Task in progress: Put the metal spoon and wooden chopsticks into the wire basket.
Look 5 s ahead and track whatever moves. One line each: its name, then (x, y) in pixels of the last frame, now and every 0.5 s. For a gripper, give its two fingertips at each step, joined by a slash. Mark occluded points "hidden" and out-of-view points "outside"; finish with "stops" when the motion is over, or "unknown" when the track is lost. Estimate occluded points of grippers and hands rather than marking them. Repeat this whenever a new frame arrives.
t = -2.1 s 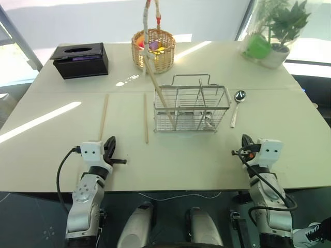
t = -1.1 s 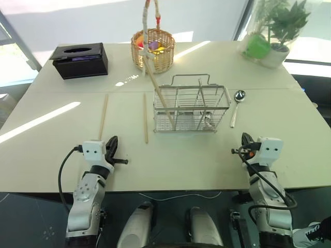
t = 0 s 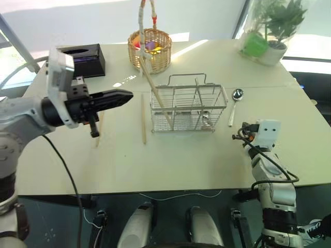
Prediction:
metal spoon: (237, 107) (237, 107) (237, 107) (237, 107) (234, 103) (247, 90) (241, 62) (219, 43) (213, 54) (208, 69) (206, 100)
left gripper: (132, 93)/(133, 96) (140, 94)/(140, 97) (139, 95)/(139, 98) (139, 95)/(139, 97) (139, 93)/(140, 95) (139, 91)/(139, 93) (137, 97)/(137, 100) (134, 104)/(134, 107) (133, 103)/(134, 105) (133, 100)/(134, 102) (129, 97)/(130, 100)
right gripper: (244, 123)/(248, 123) (236, 104)/(250, 104) (222, 110)/(239, 109) (222, 110)/(237, 110) (233, 104)/(236, 104) (246, 92)/(249, 92) (240, 60)/(243, 61) (218, 41)/(221, 41) (212, 52)/(215, 53) (205, 62)/(211, 63) (202, 55)/(224, 56)

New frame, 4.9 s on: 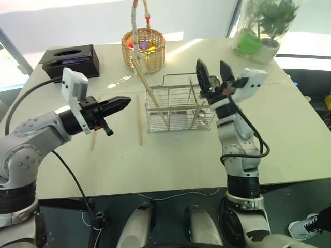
metal spoon: (206, 100) (206, 101) (213, 101) stops
wooden chopstick: (103, 120) (103, 120) (103, 120) (103, 120) (103, 120) (103, 120) (103, 120) (103, 120) (101, 120) (92, 31) (137, 31)
left gripper: (130, 98)/(131, 100) (121, 96)/(122, 98) (116, 117)/(118, 118) (114, 111)/(118, 111) (100, 111)/(113, 111) (86, 115)/(103, 115) (92, 117)/(107, 117) (95, 118)/(108, 118) (100, 119)/(102, 119) (91, 25)/(94, 26) (136, 25)/(139, 26)
right gripper: (199, 59)/(221, 60) (225, 33)/(239, 30) (203, 127)/(209, 114) (204, 135)/(209, 122) (203, 138)/(207, 124) (200, 136)/(203, 123) (197, 133)/(201, 119) (197, 133)/(201, 119) (198, 132)/(202, 118) (199, 131)/(204, 118) (198, 129)/(203, 116)

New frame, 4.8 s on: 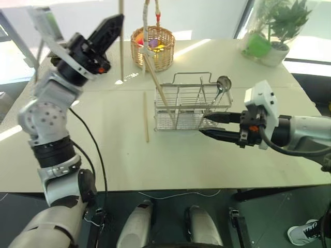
wooden chopstick: (122, 25) (161, 41) (170, 57) (178, 72) (185, 85) stops
wooden chopstick: (145, 118) (145, 118) (145, 118) (145, 118) (145, 118) (145, 118) (145, 118) (145, 118) (145, 117) (141, 117) (128, 106)
left gripper: (121, 14)/(124, 16) (159, 40)/(162, 42) (156, 34)/(164, 38) (152, 29)/(165, 33) (127, 19)/(145, 20) (93, 45)/(112, 44) (113, 84)/(130, 85) (127, 102)/(142, 102) (134, 113)/(148, 113) (136, 115)/(144, 115) (127, 104)/(130, 104)
right gripper: (199, 130)/(203, 117) (197, 128)/(202, 115) (197, 127)/(202, 114) (197, 126)/(202, 113) (197, 126)/(202, 113) (196, 125)/(201, 112) (202, 130)/(207, 116) (207, 133)/(212, 119) (208, 132)/(214, 119) stops

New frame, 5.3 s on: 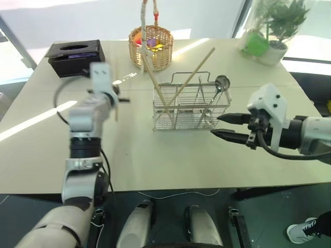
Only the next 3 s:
wooden chopstick: (116, 89) (129, 52) (163, 44) (175, 51) (178, 54) (178, 68) (176, 86)
left gripper: (115, 87)/(118, 87) (128, 49)/(131, 50) (163, 43)/(166, 45) (175, 53)/(177, 55) (177, 58)/(179, 61) (172, 47)/(180, 51) (156, 11)/(171, 17)
right gripper: (210, 131)/(217, 118) (213, 126)/(221, 114) (214, 120)/(223, 107) (218, 121)/(226, 107) (220, 119)/(227, 106) stops

